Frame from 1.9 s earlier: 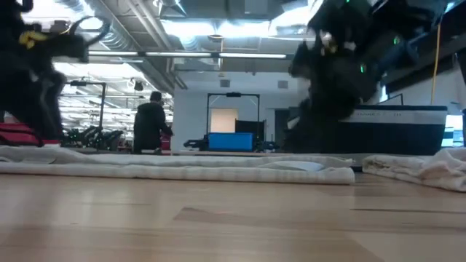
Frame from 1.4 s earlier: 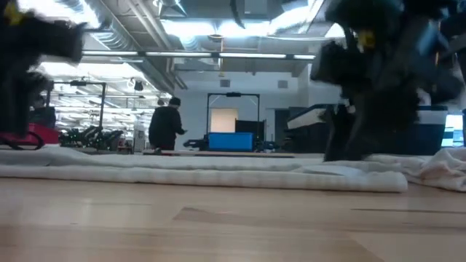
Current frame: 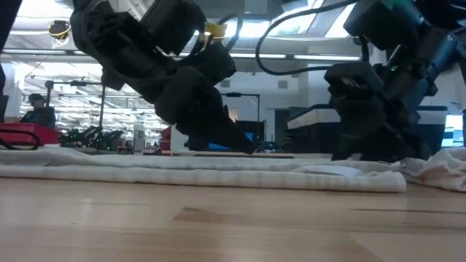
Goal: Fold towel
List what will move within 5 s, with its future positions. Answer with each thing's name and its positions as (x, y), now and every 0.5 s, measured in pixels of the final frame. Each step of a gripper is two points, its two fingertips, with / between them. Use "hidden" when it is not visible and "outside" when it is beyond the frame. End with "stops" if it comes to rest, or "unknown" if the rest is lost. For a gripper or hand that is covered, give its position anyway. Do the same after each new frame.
white striped towel: (197, 171) (199, 170) (200, 167) (182, 154) (178, 153) (173, 151) (168, 153) (180, 147) (186, 143) (177, 146) (169, 149)
robot's left gripper: (255, 150)/(255, 150) (254, 178)/(255, 179) (254, 179)/(255, 180) (261, 166)/(262, 165) (174, 168)/(169, 167) (219, 173)/(218, 172) (148, 141)/(144, 135) (137, 174)/(133, 171) (142, 150)/(139, 143) (96, 175)/(89, 174) (100, 175)/(93, 174)
robot's right gripper: (338, 175)/(356, 189) (316, 165)/(334, 182) (312, 152)/(314, 155) (260, 103)/(262, 106) (262, 109)/(264, 112) (217, 79)/(218, 82) (214, 85)/(215, 87) (208, 79)/(209, 81) (173, 76)/(175, 78) (153, 92)/(155, 94) (151, 104)/(155, 110)

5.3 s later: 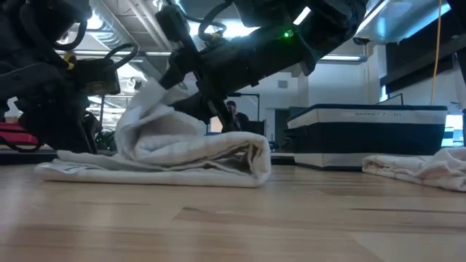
white striped towel: (164, 151) (153, 158) (151, 160) (153, 159) (154, 159) (194, 163) (194, 163) (192, 163) (197, 166) (282, 152) (412, 104)
robot's left gripper: (98, 175)/(92, 173) (35, 106)/(20, 87) (131, 126)/(132, 121) (108, 144)/(111, 140) (126, 147)/(128, 146) (115, 153)/(116, 141) (129, 147)/(130, 141) (125, 143)/(125, 137) (129, 140)/(130, 135) stops
robot's right gripper: (146, 99)/(156, 113) (134, 73)/(149, 98) (152, 108)/(162, 117) (205, 167)/(208, 162) (186, 124)/(195, 129) (233, 113)/(232, 114) (246, 120)/(255, 128) (236, 156)/(247, 169) (232, 169)/(233, 171) (297, 93)/(296, 95) (464, 18)/(458, 22)

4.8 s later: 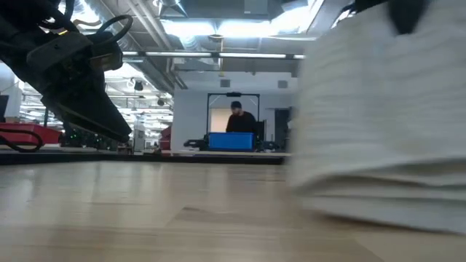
white striped towel: (390, 124) (435, 88) (432, 110) (424, 134) (421, 144) stops
robot's left gripper: (129, 140)/(130, 134) (129, 140)/(130, 134) (129, 140)/(130, 134) (129, 140)/(131, 133) (130, 140)/(131, 133) (156, 90)/(153, 78) outside outside outside outside (105, 36)/(105, 35)
robot's right gripper: (405, 45)/(401, 48) outside (448, 91)/(444, 92) (434, 136)/(423, 132) (414, 74)/(398, 79) outside/(229, 14) (223, 97)/(223, 108) (220, 97)/(217, 111) (220, 97)/(217, 110) (225, 105)/(220, 117) (250, 70)/(247, 75)

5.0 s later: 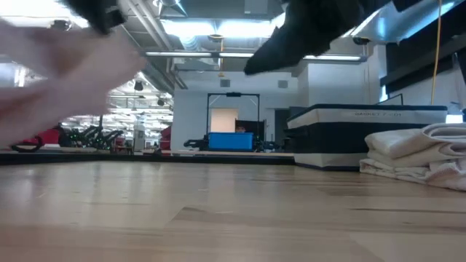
pink towel: (58, 80) (105, 109) (122, 120) (147, 142) (159, 155) (163, 156) (168, 156) (179, 147) (168, 122) (175, 135) (190, 155)
robot's left gripper: (105, 36)/(105, 35) (181, 15)/(181, 15) (185, 16)/(185, 15) (152, 23)/(150, 10) (150, 96)/(152, 84) (193, 131)/(197, 125) (221, 169)/(224, 167) (247, 135)/(247, 135) (179, 4)/(179, 4) (161, 79)/(161, 79) (129, 162)/(128, 162)
robot's right gripper: (250, 70)/(247, 75) (215, 19)/(215, 39) (207, 33)/(207, 35) (234, 35)/(234, 35) (233, 51)/(233, 51) (240, 39)/(240, 39) (239, 37)/(239, 37) (245, 23)/(245, 23) (268, 28)/(268, 28) (320, 134)/(320, 134) (324, 131)/(324, 131)

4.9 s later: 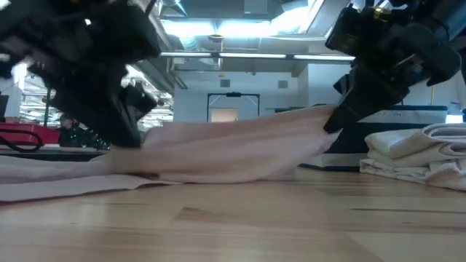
pink towel: (189, 156) (191, 151) (191, 150) (191, 154) (191, 153) (191, 154) (187, 140) (226, 97) (220, 76) (214, 72) (211, 72)
robot's left gripper: (131, 154)/(131, 154) (171, 84)/(161, 83) (188, 131)/(178, 138) (192, 157)/(180, 165) (194, 153)/(183, 161) (199, 159)/(186, 167) (199, 120)/(199, 120) outside outside outside outside
robot's right gripper: (327, 133)/(327, 133) (317, 126)/(317, 126) (314, 124)/(314, 124) (314, 131)/(314, 131) (315, 132)/(314, 132) (314, 132)/(314, 132) (309, 114)/(309, 114) outside outside outside outside

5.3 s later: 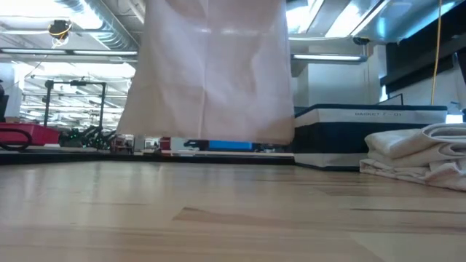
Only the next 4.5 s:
pink towel: (209, 71) (208, 81) (206, 91) (209, 99) (198, 104) (178, 131) (165, 146) (155, 144) (146, 141) (151, 142)
robot's left gripper: outside outside (103, 20)/(103, 20) (26, 37)/(26, 37) outside (49, 84)/(49, 84) (30, 99)/(30, 99) (13, 76)/(13, 76) outside (17, 106)/(17, 106)
robot's right gripper: outside outside (329, 26)/(328, 26) (398, 49)/(398, 50) (388, 43)/(387, 44) (293, 92)/(293, 92) (284, 124)/(284, 124) (283, 124)/(283, 124) (277, 130)/(278, 130) (279, 129)/(279, 129)

